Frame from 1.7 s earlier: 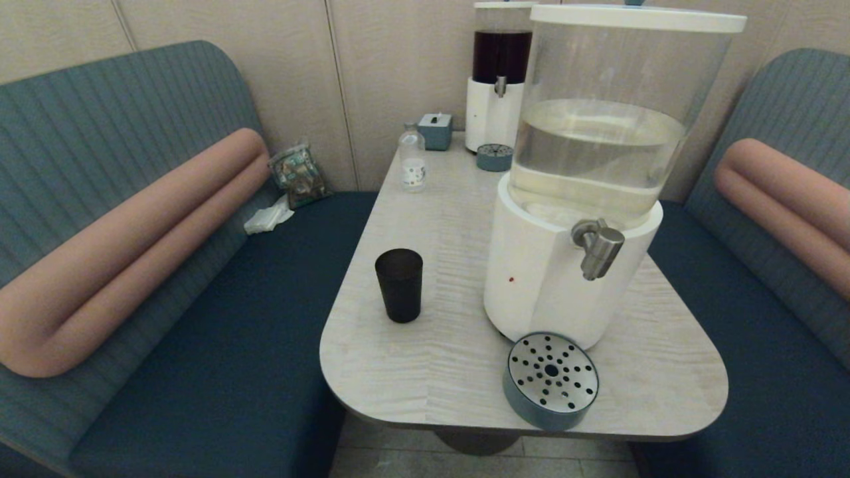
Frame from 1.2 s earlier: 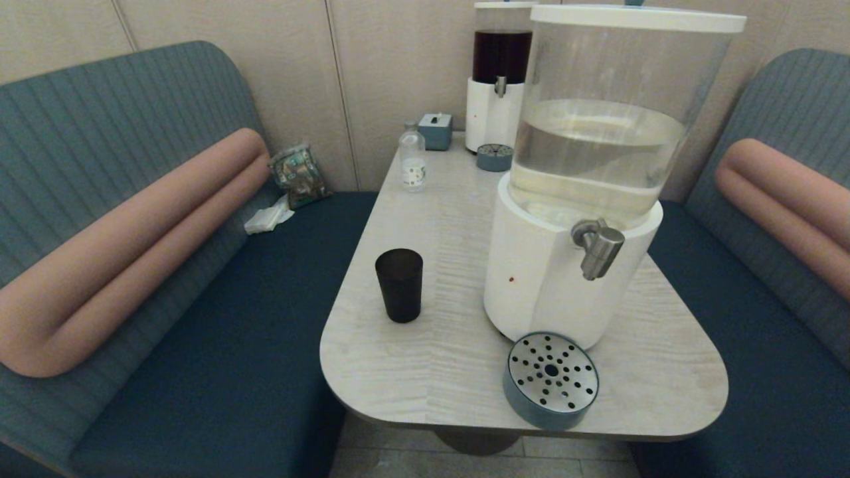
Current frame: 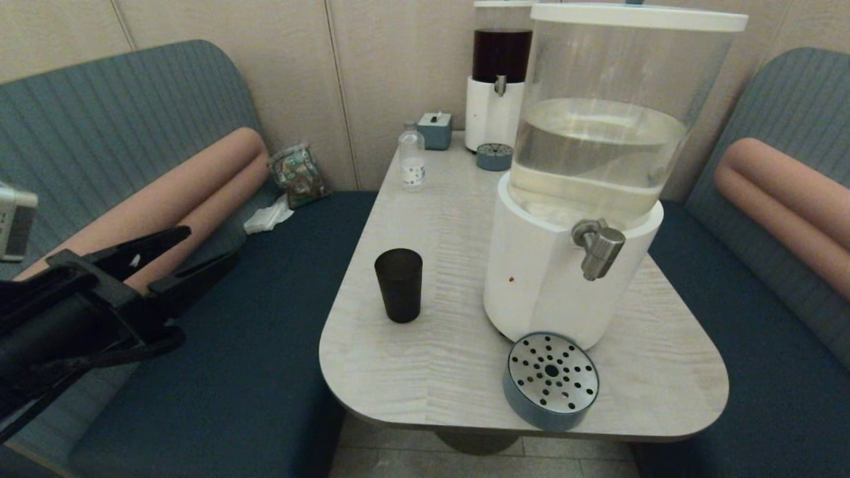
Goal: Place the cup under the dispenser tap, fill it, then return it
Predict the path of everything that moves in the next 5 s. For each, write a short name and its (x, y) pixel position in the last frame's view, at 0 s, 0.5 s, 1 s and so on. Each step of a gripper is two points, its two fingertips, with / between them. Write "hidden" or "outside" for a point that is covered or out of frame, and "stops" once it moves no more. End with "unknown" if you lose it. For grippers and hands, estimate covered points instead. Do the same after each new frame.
robot's left gripper: (184, 234)/(233, 253) (245, 228)/(293, 256) (281, 252)/(324, 280) (318, 276)/(354, 307) (335, 272)/(368, 300) (365, 268)/(398, 295) (374, 264)/(408, 289) (376, 255)/(411, 278) (382, 255)/(417, 278) (388, 253)/(422, 276) (392, 250)/(426, 274)

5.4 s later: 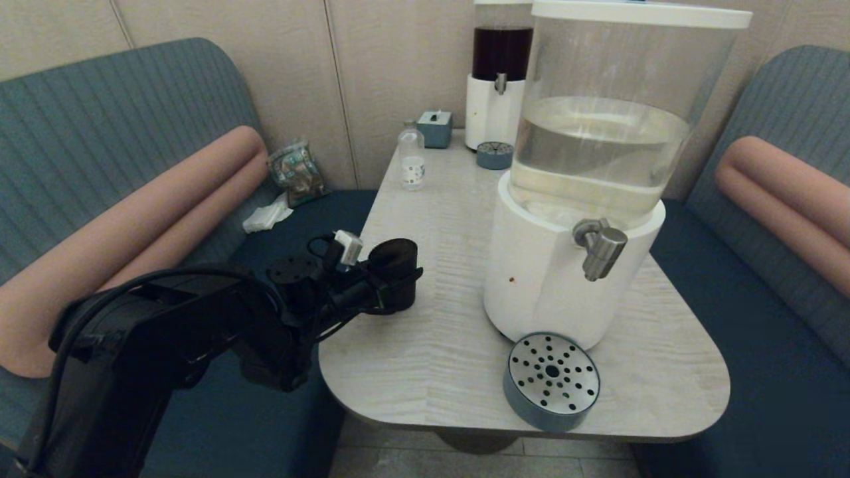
black plastic cup: (394, 275) (392, 274) (388, 271) (387, 267) (401, 269) (415, 279) (435, 304) (467, 320) (504, 329) (531, 330) (550, 330)
robot's left gripper: (398, 254)/(420, 269) (398, 254)/(418, 267) (393, 252)/(413, 265) (390, 244)/(411, 258) (405, 241)/(427, 257) (427, 253)/(450, 272) (444, 277)/(468, 300) (477, 291)/(503, 319) (516, 296)/(544, 326) (541, 301)/(571, 332) (559, 296)/(590, 324)

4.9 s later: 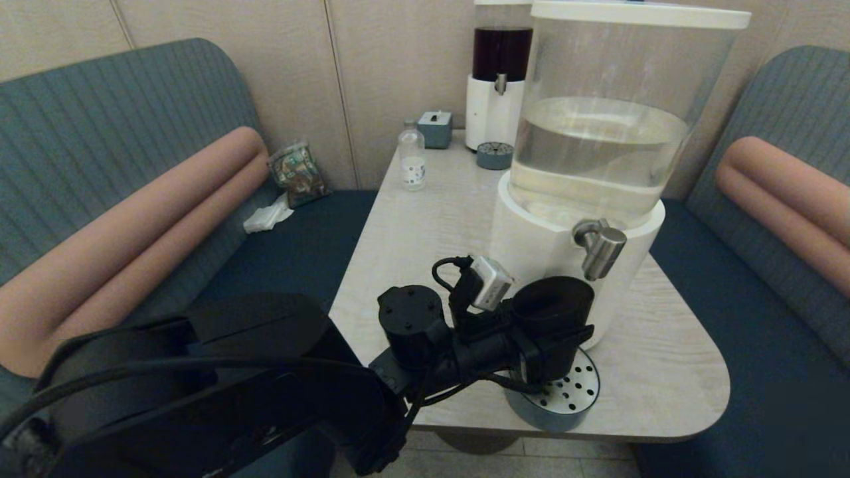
black plastic cup: (550, 329) (553, 337) (554, 341) (558, 338) (561, 338) (562, 342) (569, 347) (580, 354) stops
robot's left gripper: (557, 297)/(588, 326) (561, 307)/(591, 335) (560, 312)/(590, 339) (558, 315)/(590, 346) (553, 310)/(598, 353) (544, 320)/(594, 369) (534, 325)/(588, 382) (542, 333)/(601, 397) (549, 348)/(613, 418) (552, 360)/(621, 439) (552, 363)/(622, 445)

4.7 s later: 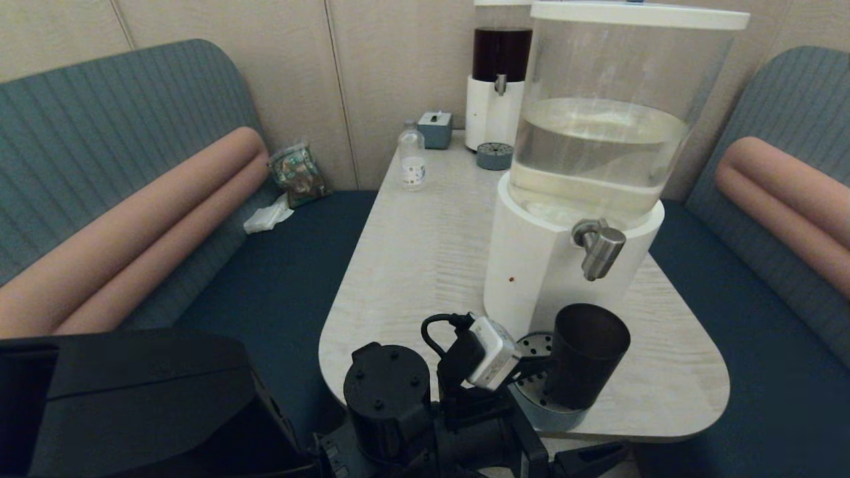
robot's left gripper: (553, 362)/(623, 442) (548, 367)/(618, 451) (539, 374)/(608, 463) (531, 378)/(600, 471) (517, 381)/(587, 476) (484, 362)/(559, 456) (416, 331)/(484, 404) (349, 312)/(361, 324) (289, 291)/(290, 292) (252, 262)/(252, 263) outside

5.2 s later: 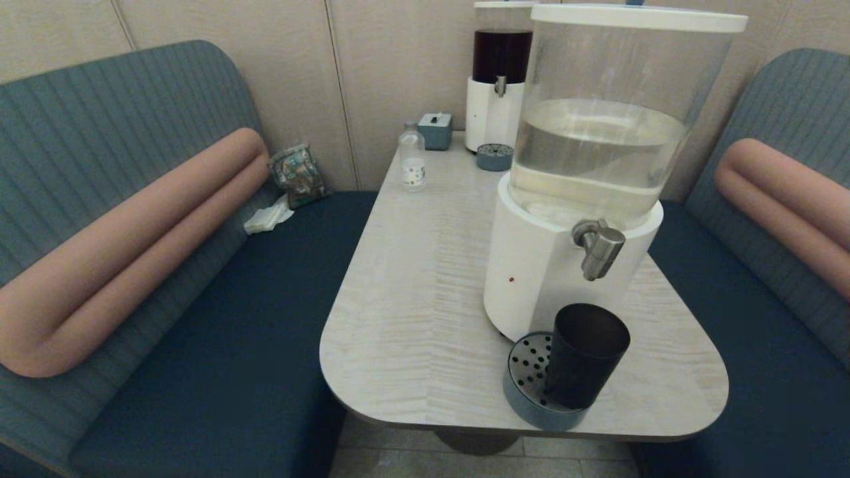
robot's right gripper: outside outside outside outside outside outside outside (715, 289)/(716, 289) (683, 311)/(684, 311) (666, 370)/(667, 369) (643, 374)/(644, 374)

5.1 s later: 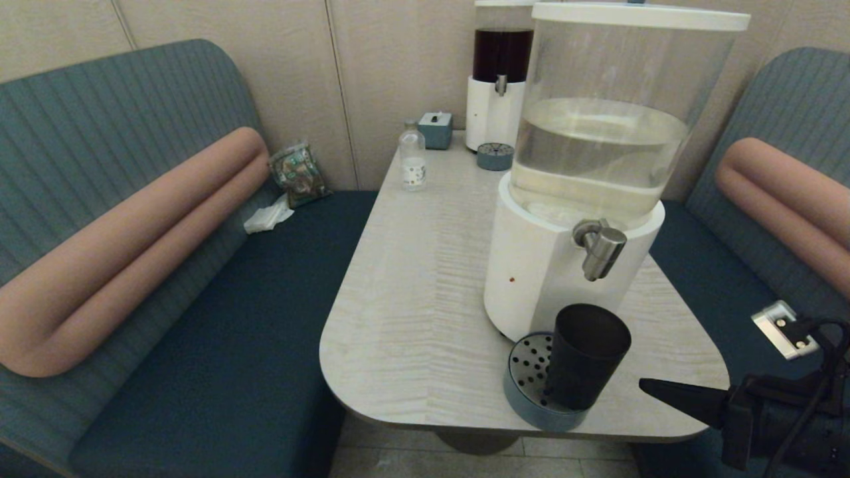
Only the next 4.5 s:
robot's right gripper: (638, 367)/(639, 367) (618, 367)/(619, 366) (614, 364)/(614, 364) (610, 362)/(611, 361) (607, 359)/(608, 359) (605, 360)/(605, 360) (602, 358)/(603, 358) (601, 359)/(602, 359) (619, 364)/(620, 363) (668, 341)/(669, 341)

